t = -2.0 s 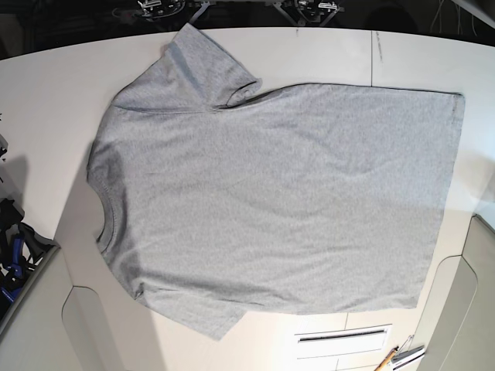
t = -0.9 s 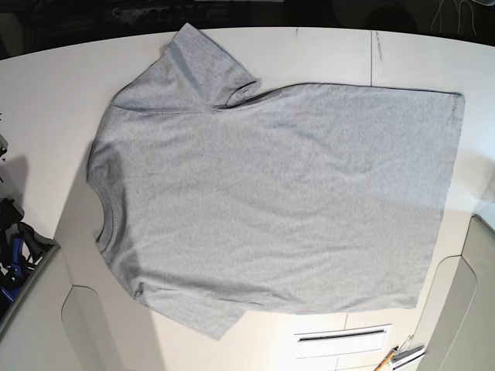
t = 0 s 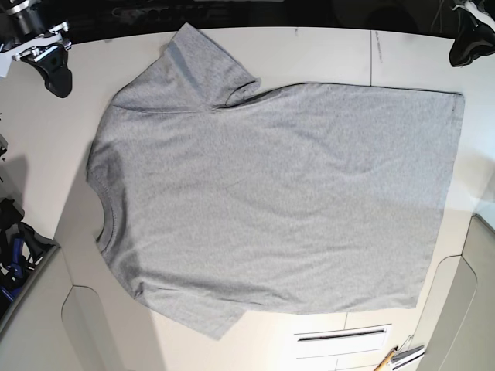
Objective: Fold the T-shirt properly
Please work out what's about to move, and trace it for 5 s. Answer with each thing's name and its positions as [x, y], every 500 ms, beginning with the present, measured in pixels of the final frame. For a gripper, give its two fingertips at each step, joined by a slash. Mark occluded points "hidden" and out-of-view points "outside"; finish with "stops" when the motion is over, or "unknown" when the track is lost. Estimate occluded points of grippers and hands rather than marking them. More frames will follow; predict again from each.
grey T-shirt: [267, 195] [267, 195] [267, 195] [267, 195] [267, 195] [265, 193] [261, 179] [258, 158] [255, 165] [254, 172] [253, 179]
robot's left gripper: [448, 58]/[447, 58] [451, 81]/[437, 75] [453, 91]/[439, 85] [461, 103]/[445, 98] [473, 104]/[465, 111] [441, 113]/[433, 118] [448, 94]/[448, 94] [467, 73]/[466, 73] [440, 123]/[439, 123] [449, 133]/[447, 133] [453, 131]/[439, 130]
robot's right gripper: [60, 84]/[60, 84] [96, 100]/[87, 91] [115, 118]/[104, 109] [133, 110]/[132, 109] [133, 109]/[132, 109] [133, 109]/[132, 109] [102, 85]/[102, 85] [91, 64]/[89, 64] [109, 134]/[108, 134] [108, 154]/[107, 154] [80, 139]/[65, 137]

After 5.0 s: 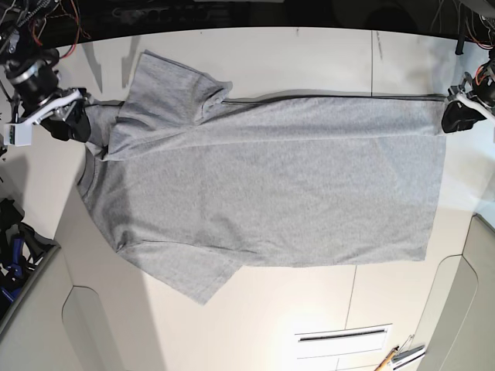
grey T-shirt: [253, 179] [253, 179] [254, 180] [255, 182] [255, 177] [253, 168] [252, 158] [246, 138] stops
robot's left gripper: [453, 131]/[439, 130] [453, 131]/[438, 131] [452, 131]/[438, 131] [452, 132]/[438, 132] [451, 139]/[436, 137] [426, 138]/[425, 137] [421, 93]/[420, 93] [421, 54]/[420, 54] [439, 88]/[433, 86] [455, 108]/[439, 101] [455, 111]/[439, 104]
robot's right gripper: [80, 139]/[65, 137] [131, 79]/[118, 75] [157, 104]/[157, 104] [189, 181]/[188, 181] [169, 210]/[150, 213] [124, 162]/[124, 162] [114, 119]/[114, 119] [90, 87]/[90, 87] [78, 156]/[78, 156] [63, 217]/[45, 215] [113, 201]/[100, 202]

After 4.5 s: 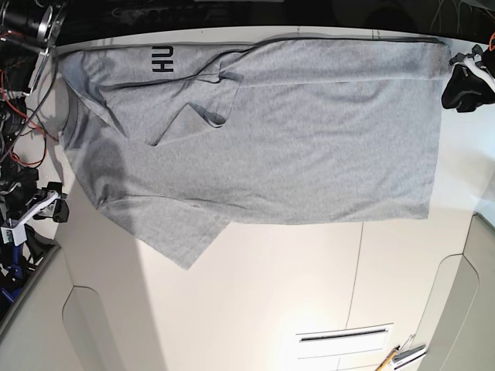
grey T-shirt: [247, 134] [247, 134] [247, 134] [247, 134] [247, 134] [251, 138] [251, 132] [249, 123] [249, 119] [249, 118] [253, 116]
robot's left gripper: [455, 108]/[439, 101] [455, 111]/[439, 104] [466, 171]/[451, 169] [435, 222]/[418, 224] [416, 218]/[416, 219] [449, 219]/[448, 219] [452, 161]/[451, 162] [460, 163]/[453, 166] [463, 170]/[456, 171] stops
robot's right gripper: [63, 217]/[45, 215] [113, 201]/[100, 202] [106, 201]/[105, 201] [107, 202]/[105, 202] [109, 203]/[108, 202] [85, 216]/[84, 216] [85, 160]/[84, 160] [90, 189]/[73, 192] [121, 219]/[106, 220] [134, 197]/[134, 197] [157, 167]/[156, 167]

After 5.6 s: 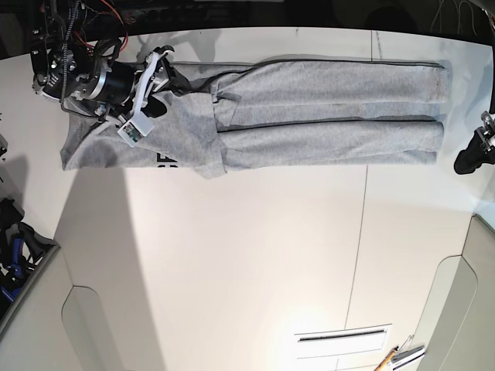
grey T-shirt: [254, 114] [254, 114] [254, 114] [243, 114] [228, 114] [214, 114] [201, 114] [195, 114] [194, 113] stops
robot's left gripper: [464, 169]/[456, 170] [474, 124]/[463, 128] [441, 109]/[431, 113] [426, 116]/[425, 116] [385, 131]/[384, 130] [266, 119]/[264, 118] [236, 136]/[233, 133] [211, 125]/[202, 111] [216, 130]/[205, 115] [222, 128]/[211, 113] [234, 131]/[222, 116]
robot's right gripper: [181, 95]/[160, 112] [158, 123]/[134, 139] [84, 158]/[58, 165] [79, 158]/[53, 164] [73, 134]/[47, 138] [71, 129]/[45, 133] [77, 128]/[52, 131] [84, 127]/[58, 129] [69, 133]/[43, 136] [95, 132]/[79, 127] [109, 124]/[107, 123]

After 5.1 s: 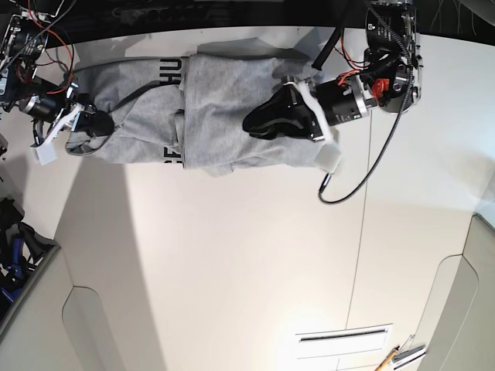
grey T-shirt: [196, 109] [226, 113] [247, 113] [259, 112] [256, 110] [256, 108] [256, 108] [260, 108] [269, 106] [273, 104] [236, 130]
robot's left gripper: [253, 128]/[246, 120] [324, 107]/[323, 107] [308, 95]/[307, 95] [308, 96]/[307, 95] [308, 96]/[307, 95] [320, 106]/[319, 105] [297, 87]/[296, 86] [283, 84]/[282, 84] [313, 166]/[312, 165] [375, 201]/[374, 200] [401, 174]/[400, 174]
robot's right gripper: [104, 132]/[102, 132] [152, 146]/[149, 147] [238, 140]/[234, 141] [271, 131]/[267, 133] [292, 143]/[278, 152] [291, 160]/[277, 171] [230, 201]/[230, 201] [207, 166]/[207, 166] [188, 113]/[188, 113] [242, 153]/[242, 153] [241, 125]/[241, 125]

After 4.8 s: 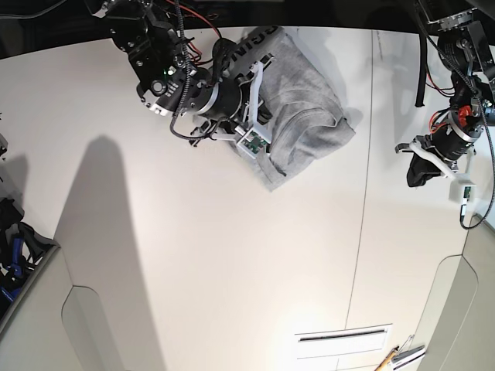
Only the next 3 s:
grey T-shirt: [273, 104] [181, 169] [127, 161] [106, 158] stops
robot's left gripper: [403, 185]/[402, 185] [400, 172]/[399, 172] [396, 168]/[395, 168] [414, 185]/[413, 185] [478, 72]/[477, 72] outside outside
robot's right gripper: [260, 127]/[260, 128] [155, 154]/[155, 154] [88, 149]/[88, 149] [67, 220]/[67, 220] [59, 63]/[59, 63] outside outside

